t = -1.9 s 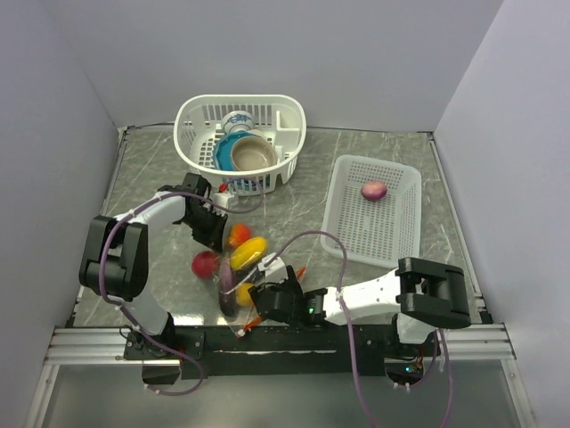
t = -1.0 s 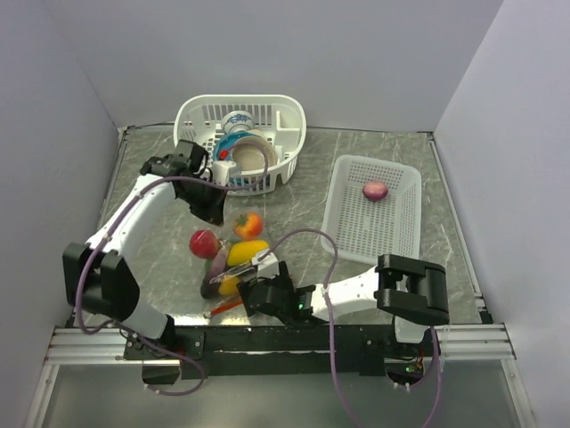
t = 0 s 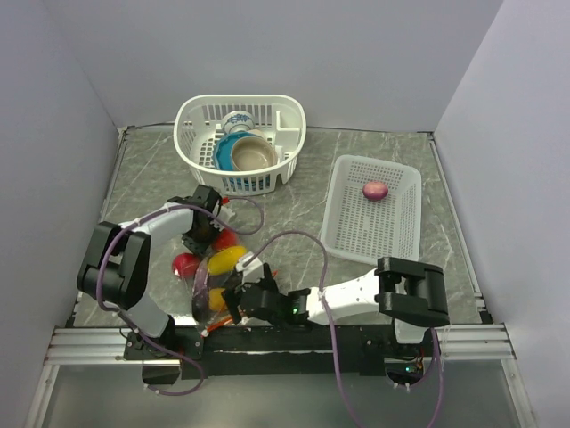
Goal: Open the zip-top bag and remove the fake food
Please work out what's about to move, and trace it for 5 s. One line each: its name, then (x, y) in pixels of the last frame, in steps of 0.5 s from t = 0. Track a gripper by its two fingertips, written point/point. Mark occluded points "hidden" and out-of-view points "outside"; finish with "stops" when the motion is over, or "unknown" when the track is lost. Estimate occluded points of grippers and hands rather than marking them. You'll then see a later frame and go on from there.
clear zip-top bag with orange zipper: (217, 278) (217, 278) (215, 278) (215, 277) (221, 273) (219, 267) (226, 250) (224, 252) (214, 259) stops
small round orange: (218, 300) (217, 298) hidden hidden hidden (290, 239) hidden (390, 235) (383, 241) stops
bunch of dark grapes: (235, 280) (245, 278) hidden hidden hidden (244, 266) (247, 266) (244, 265) (239, 260) hidden hidden
yellow mango: (227, 259) (227, 261) (230, 260) (234, 262) (236, 254) (227, 248) (237, 250) (235, 249) (227, 245) stops
purple eggplant: (200, 292) (199, 293) (195, 291) (191, 287) (209, 286) (204, 281) (208, 265) (207, 264) (208, 269) (209, 272) (210, 274)
watermelon slice: hidden hidden hidden hidden hidden (210, 266) (214, 253) (214, 253) (212, 257) stops
red apple: (185, 266) (185, 265) (184, 263) (185, 259) (190, 263) (183, 258) (194, 239) (192, 241) (181, 254) (180, 261) (179, 260)
orange-red tomato: (224, 240) (226, 242) (228, 243) (231, 245) (231, 238) (221, 232) (237, 225) (229, 224) (210, 228) stops
robot's left gripper: (199, 256)/(199, 256) (200, 256)/(200, 256) (200, 256)/(200, 256) (206, 256)/(206, 256) (205, 254)/(205, 254) (191, 242)/(191, 242) (210, 207)/(210, 207) (200, 237)/(200, 237) (187, 244)/(187, 244) (188, 248)/(188, 248) (188, 249)/(188, 249)
robot's right gripper: (228, 303)/(253, 285) (213, 314)/(236, 292) (202, 308)/(225, 287) (199, 302)/(216, 287) (221, 298)/(238, 285) (252, 272)/(271, 262) (332, 211)/(352, 218) (316, 220)/(346, 225) (244, 281)/(269, 264) (240, 265)/(256, 253) (237, 274)/(257, 258)

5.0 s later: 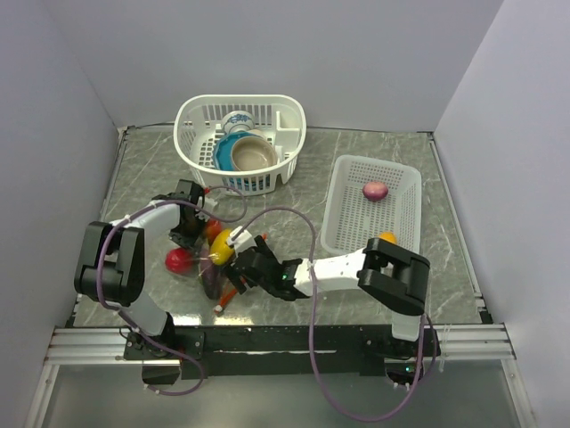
clear zip-top bag with orange zipper: (213, 263) (214, 260) (215, 260) (215, 260) (223, 263) (228, 265) (227, 267) (225, 267) (223, 267) (225, 267) (232, 267)
bunch of dark grapes: hidden hidden hidden (259, 273) (281, 266) hidden (362, 233) stops
yellow mango: (223, 246) (220, 244) (222, 246) (235, 253) (245, 259) (250, 261) (251, 263) (248, 263) (246, 263) (264, 255) (325, 235)
purple eggplant: (210, 274) (203, 275) (205, 275) (213, 271) (227, 275) (231, 278) (233, 280) (230, 279) (228, 279) (230, 279) (239, 279)
watermelon slice: (212, 261) (210, 263) (210, 263) (214, 262) (220, 265) (224, 268) (224, 269) (223, 268) (221, 267) (223, 267) (231, 267)
red apple: (179, 260) (183, 257) (184, 257) (187, 258) (188, 258) (193, 261) (192, 264) (191, 262) (189, 261) (191, 261) (200, 261)
orange-red tomato: (213, 231) hidden (220, 228) (221, 230) (223, 229) (227, 231) (226, 233) (226, 232) (225, 232) (227, 233) (232, 233)
robot's left gripper: (188, 249)/(188, 249) (198, 248)/(198, 248) (199, 248)/(199, 248) (199, 247)/(199, 247) (196, 245)/(196, 245) (206, 240)/(206, 240) (200, 252)/(200, 252) (197, 248)/(197, 248) stops
robot's right gripper: (235, 275)/(256, 257) (216, 269)/(238, 248) (221, 274)/(239, 258) (248, 267)/(248, 267) (293, 246)/(293, 246) (354, 213)/(384, 222) (294, 243)/(322, 236) (255, 282)/(279, 267) (236, 284)/(261, 267) (256, 277)/(270, 269) (295, 254)/(311, 251)

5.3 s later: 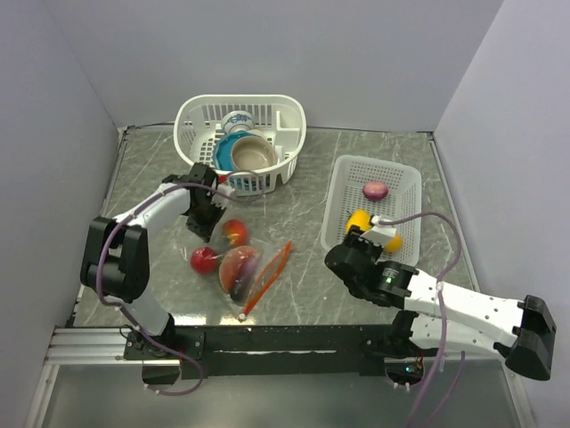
clear zip-top bag with orange zipper: (236, 267) (251, 271) (240, 273) (231, 274) (230, 274) (224, 274) (221, 276) (222, 272) (218, 266) (223, 268) (229, 271)
yellow mango: (358, 224) (345, 237) stops
purple eggplant: (244, 279) (261, 291) (256, 291) (251, 290) (247, 291) (237, 291) (237, 292) (240, 284) (278, 265) (344, 227) (382, 212)
watermelon slice: (236, 267) (256, 278) (251, 279) (245, 279) (242, 280) (232, 283) (231, 282) (231, 277) (227, 270) (233, 272) (239, 275)
red apple: (204, 260) (233, 257) (227, 256) (222, 255) (222, 255) (220, 255) (220, 255) (218, 253) (209, 248) (211, 251) (216, 254)
orange-red tomato: (234, 233) (258, 244) (251, 245) (245, 244) (245, 244) (242, 244) (242, 245) (243, 246) (233, 240) (233, 240) (238, 243)
robot's left gripper: (210, 241)/(210, 241) (223, 237)/(223, 237) (207, 252)/(207, 252) (206, 249)/(206, 249) (206, 249)/(206, 249) (206, 249)/(206, 249) (206, 248)/(206, 248) (206, 246)/(206, 246) (187, 240)/(187, 240) (195, 244)/(195, 244) (200, 251)/(200, 251)
robot's right gripper: (346, 237)/(362, 241) (332, 245)/(364, 250) (291, 272)/(322, 261) (264, 283)/(283, 265) (257, 292)/(275, 272) (238, 293)/(254, 266) (244, 303)/(257, 280) (257, 296)/(258, 295) (286, 299)/(289, 295) (348, 242)/(353, 243) (331, 225)/(362, 229)

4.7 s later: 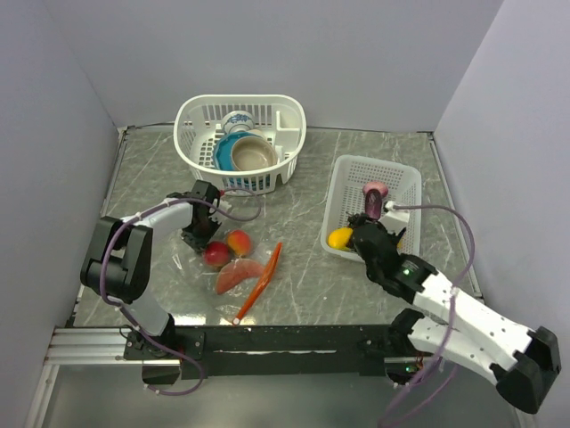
clear zip-top bag with orange zipper: (228, 271) (229, 271) (225, 270) (223, 269) (222, 269) (220, 266) (220, 266) (221, 260) (225, 267) (237, 271) (243, 267)
purple eggplant: (373, 209) (387, 214) stops
watermelon slice: (239, 275) (240, 275) (235, 273) (233, 273) (231, 273) (229, 270) (226, 271) (267, 259) (341, 227) (363, 227) (364, 234)
red apple: (216, 254) (216, 254) (214, 252) (213, 251) (213, 251) (212, 249) (211, 247) (212, 244) (218, 246) (229, 253) (238, 262)
orange-red tomato: (238, 243) (239, 243) (237, 241) (236, 241) (235, 241) (234, 238) (235, 241) (235, 239) (242, 244) (253, 257) (263, 268)
robot's left gripper: (199, 250)/(199, 250) (200, 251)/(200, 251) (196, 247)/(196, 247) (195, 245)/(195, 245) (195, 245)/(195, 245) (195, 245)/(195, 245) (194, 243)/(194, 243) (192, 240)/(192, 240) (194, 241)/(194, 241) (208, 238)/(208, 238) (217, 220)/(217, 220)
robot's right gripper: (354, 230)/(377, 238) (286, 246)/(315, 237) (258, 293)/(277, 273) (254, 294)/(272, 275) (239, 282)/(260, 261) (236, 276)/(256, 256) (243, 277)/(244, 276) (283, 275)/(286, 273) (361, 243)/(366, 245) (347, 224)/(378, 233) (304, 252)/(334, 245)

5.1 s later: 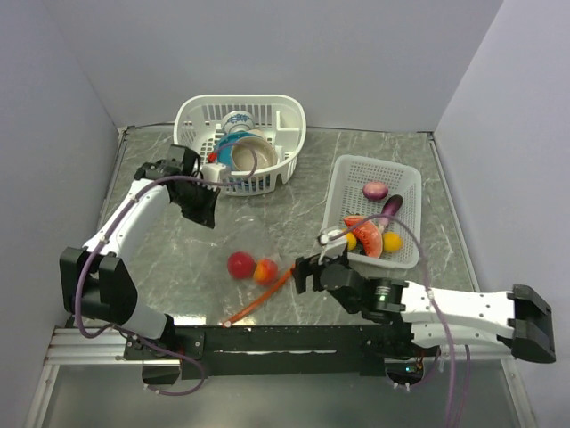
clear zip-top bag with orange zipper: (243, 266) (237, 276) (237, 274) (242, 270) (245, 263) (248, 252) (247, 250) (245, 243) (243, 235) (242, 228) (241, 222)
red apple: (240, 265) (233, 261) (229, 259) (231, 260) (233, 257) (236, 250) (234, 249) (231, 249) (230, 243) (227, 230) (223, 218)
orange-red tomato: (265, 271) (259, 265) (258, 266) hidden hidden (260, 237) (253, 235) (248, 234) (248, 233) (246, 228) (245, 224)
robot's left gripper: (215, 227)/(215, 227) (196, 245)/(196, 245) (205, 246)/(205, 246) (219, 255)/(219, 255) (224, 259)/(224, 259) (220, 253)/(220, 253) (225, 235)/(225, 235) (224, 226)/(224, 226) (221, 225)/(221, 225) (187, 232)/(187, 232) (231, 203)/(231, 203)
robot's right gripper: (292, 269)/(320, 258) (269, 303)/(294, 283) (252, 292)/(276, 274) (242, 282)/(267, 265) (243, 273)/(267, 256) (248, 264)/(264, 253) (246, 261)/(273, 248) (250, 254)/(278, 244) (259, 259)/(287, 249) (263, 260)/(291, 251) (263, 260)/(291, 251)

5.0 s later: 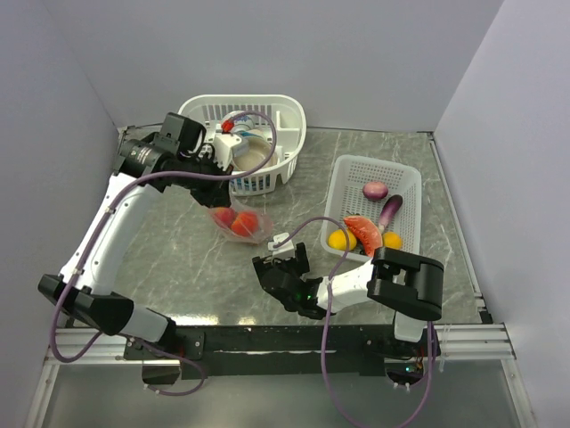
clear zip-top bag with orange zipper: (240, 221) (246, 223) (238, 210) (234, 200) (202, 206) (190, 204) (195, 200) stops
red apple: (223, 217) (231, 234) (218, 240) (225, 239) (225, 235) (218, 229) stops
orange-red tomato: (245, 224) (253, 239) (248, 224) (263, 217) (299, 210) (310, 210) (311, 215) (315, 220) (314, 228) hidden hidden
robot's left gripper: (231, 205)/(231, 205) (230, 188)/(230, 188) (224, 181)/(224, 181) (223, 164)/(223, 164) (177, 165)/(177, 165) (169, 209)/(169, 209) (178, 211)/(178, 211) (180, 211)/(180, 211) (180, 213)/(180, 213) stops
robot's right gripper: (263, 260)/(291, 251) (264, 261)/(292, 251) (264, 259)/(292, 250) (264, 260)/(292, 250) (265, 248)/(293, 240) (279, 179)/(308, 182) (301, 174)/(327, 178) (290, 205)/(316, 206) (304, 213)/(329, 214) (299, 234)/(326, 232) (296, 230)/(318, 229)

